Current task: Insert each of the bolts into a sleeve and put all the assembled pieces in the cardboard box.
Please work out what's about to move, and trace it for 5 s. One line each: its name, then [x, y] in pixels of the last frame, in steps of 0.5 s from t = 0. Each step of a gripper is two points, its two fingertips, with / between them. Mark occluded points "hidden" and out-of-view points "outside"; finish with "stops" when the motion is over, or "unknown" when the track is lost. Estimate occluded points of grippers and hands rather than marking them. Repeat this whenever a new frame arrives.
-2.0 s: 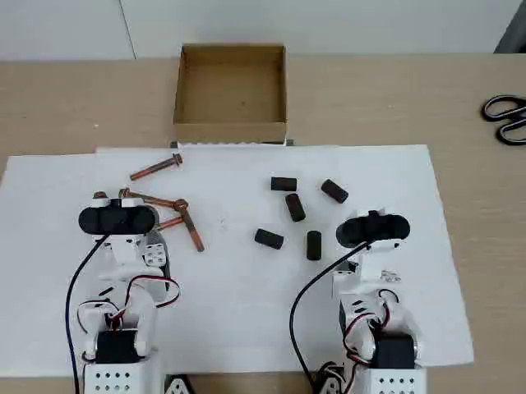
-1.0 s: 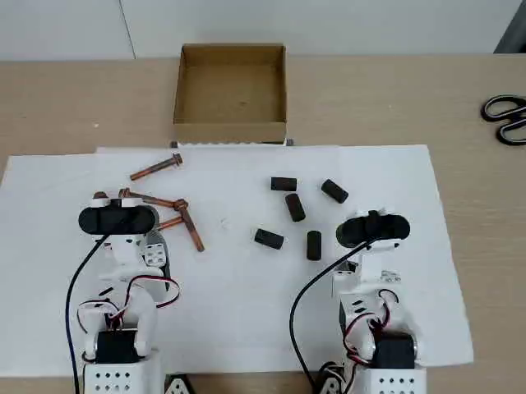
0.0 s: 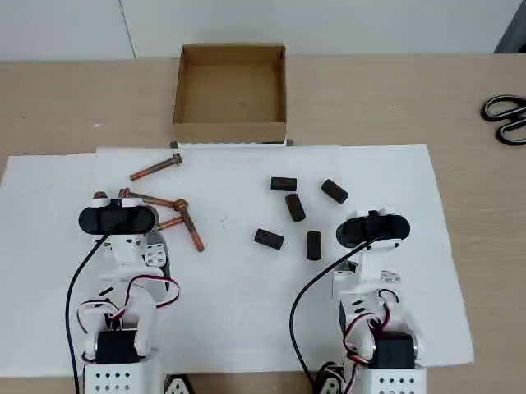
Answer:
left gripper: [136, 213]/[146, 211] [124, 209]/[134, 208] [113, 206]/[124, 206] [113, 206]/[124, 206] [120, 214]/[134, 216] [118, 218]/[148, 221] [118, 225]/[155, 230] [119, 229]/[155, 236] [119, 229]/[155, 236] [119, 229]/[155, 236] [120, 233]/[156, 243]
right gripper: [353, 223]/[363, 223] [362, 218]/[373, 217] [370, 210]/[383, 210] [371, 198]/[385, 198] [354, 196]/[371, 189] [333, 197]/[355, 182] [321, 199]/[345, 179] [329, 199]/[347, 182] [330, 199]/[343, 184] [331, 199]/[343, 185] [335, 191]/[347, 179]

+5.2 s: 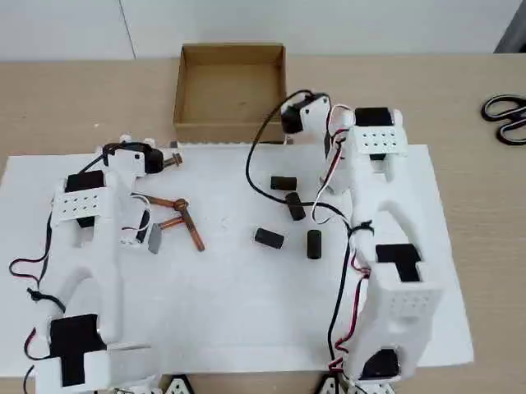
copper-colored bolt: hidden hidden hidden [104, 219] [104, 219] [104, 219] [104, 219] [105, 219] [108, 218] [110, 204] [126, 184]
left gripper: [121, 235]/[157, 245] [108, 226]/[144, 231] [96, 218]/[132, 217] [84, 209]/[119, 203] [84, 210]/[118, 202] [88, 213]/[120, 204] [88, 212]/[120, 203] [95, 210]/[118, 204] [101, 207]/[115, 204] [103, 191]/[117, 189] [116, 169]/[130, 167]
right gripper: [336, 188]/[349, 176] [350, 193]/[365, 183] [364, 198]/[380, 189] [378, 203]/[395, 195] [378, 203]/[395, 195] [378, 203]/[395, 195] [378, 203]/[395, 195] [378, 203]/[395, 195] [375, 202]/[392, 195] [376, 193]/[393, 188] [369, 190]/[387, 186]

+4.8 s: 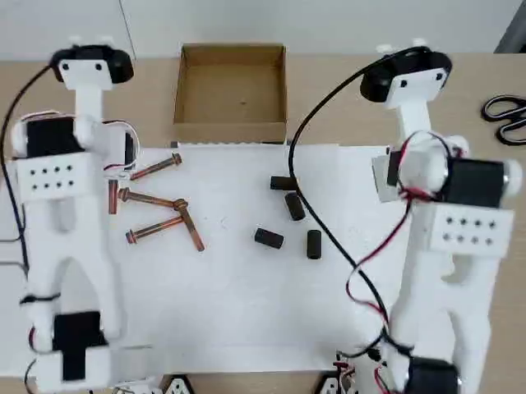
copper-colored bolt: [113, 185] [144, 183] [178, 198] [196, 213] [209, 218] [212, 218] [216, 218] [217, 218] [222, 222] [220, 222] [228, 233]
black sleeve: hidden hidden [299, 227] hidden hidden hidden [242, 254] [242, 254] hidden hidden hidden
left gripper: [107, 170]/[120, 169] [131, 168]/[146, 164] [158, 181]/[173, 175] [177, 198]/[193, 191] [190, 201]/[207, 194] [193, 201]/[210, 194] [195, 201]/[213, 194] [196, 201]/[215, 194] [201, 204]/[220, 198] [199, 204]/[218, 196] [208, 215]/[226, 209]
right gripper: [385, 181]/[403, 178] [345, 203]/[363, 199] [290, 230]/[308, 221] [252, 253]/[267, 242] [244, 259]/[258, 248] [241, 259]/[254, 248] stops

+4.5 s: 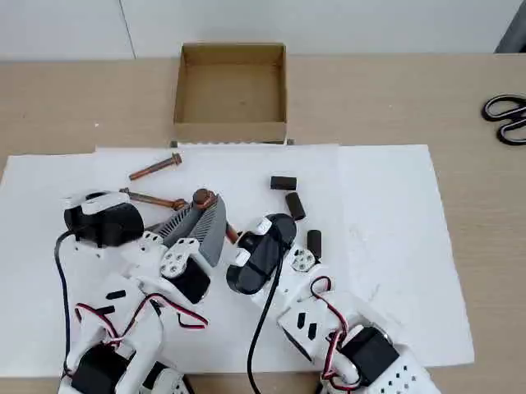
copper-colored bolt: [220, 222] [228, 233] [237, 245] [242, 252] [246, 257] [250, 259] hidden hidden hidden hidden hidden
left gripper: [199, 204]/[218, 196] [208, 215]/[226, 209] [217, 227]/[234, 222] [221, 233]/[237, 231] [210, 226]/[243, 245] [190, 210]/[234, 226] [118, 199]/[142, 191] [140, 209]/[151, 209] [142, 211]/[153, 211] stops
right gripper: [240, 258]/[253, 246] [239, 259]/[252, 247] [238, 260]/[252, 248] [238, 262]/[251, 251] [240, 263]/[253, 251] [243, 262]/[256, 251] [272, 219]/[287, 210] [295, 166]/[312, 160] [271, 107]/[287, 101] [255, 72]/[270, 67] [258, 81]/[276, 75]

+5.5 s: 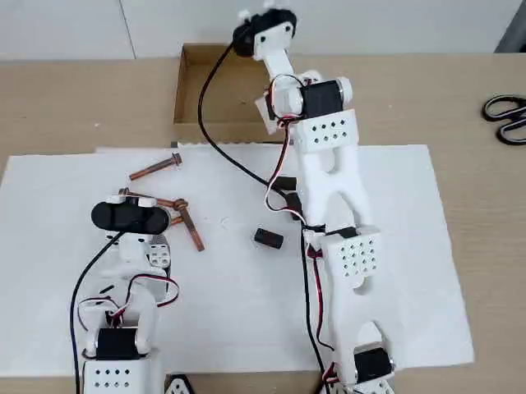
black sleeve: [295, 207] [295, 207] [295, 207] [295, 207] [295, 207] [300, 199] [306, 189] [331, 198] [354, 202] [354, 202] [354, 216]
left gripper: [144, 213]/[154, 212] [144, 213]/[154, 212] [144, 213]/[154, 212] [144, 213]/[154, 212] [144, 213]/[154, 212] [141, 209]/[151, 208] [138, 205]/[148, 203] [128, 188]/[140, 188] [131, 158]/[146, 159] [131, 148]/[150, 156] [138, 149]/[158, 162]
right gripper: [268, 111]/[293, 103] [271, 146]/[297, 140] [275, 190]/[300, 182] [279, 198]/[301, 191] [283, 205]/[301, 199] [289, 199]/[307, 193] [296, 189]/[313, 183] [321, 197]/[339, 192] [344, 200]/[362, 197] [344, 200]/[362, 197] [344, 214]/[362, 211]

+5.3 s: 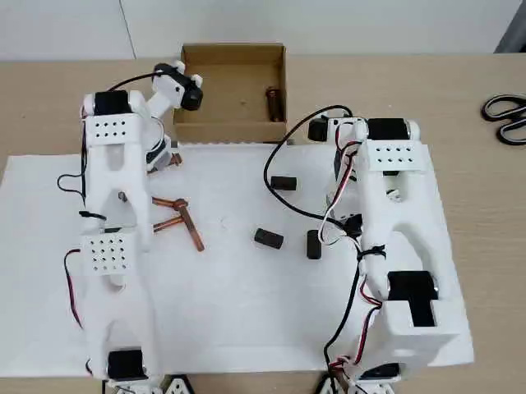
black sleeve: [353, 224] [353, 224] [353, 224] [358, 215] hidden [373, 206] [364, 222] [348, 246] [307, 236] [267, 248] [243, 255]
copper-colored bolt: [157, 167] hidden hidden hidden hidden [116, 39] [113, 65] [109, 135] [134, 201] [164, 211] [182, 217]
left gripper: [143, 150]/[163, 165] [154, 151]/[171, 170] [162, 156]/[172, 170] [160, 147]/[169, 156] [145, 112]/[156, 117] [120, 54]/[134, 55] [102, 52]/[120, 51] [89, 121]/[112, 117] [111, 192]/[129, 180] [143, 202]/[160, 191] [162, 208]/[179, 197]
right gripper: [344, 222]/[362, 219] [344, 222]/[362, 219] [344, 222]/[362, 219] [349, 213]/[367, 210] [356, 211]/[375, 208] [362, 212]/[382, 209] [355, 228]/[374, 221] [340, 254]/[358, 242] [298, 245]/[316, 231] [258, 256]/[275, 240] [234, 263]/[250, 245]

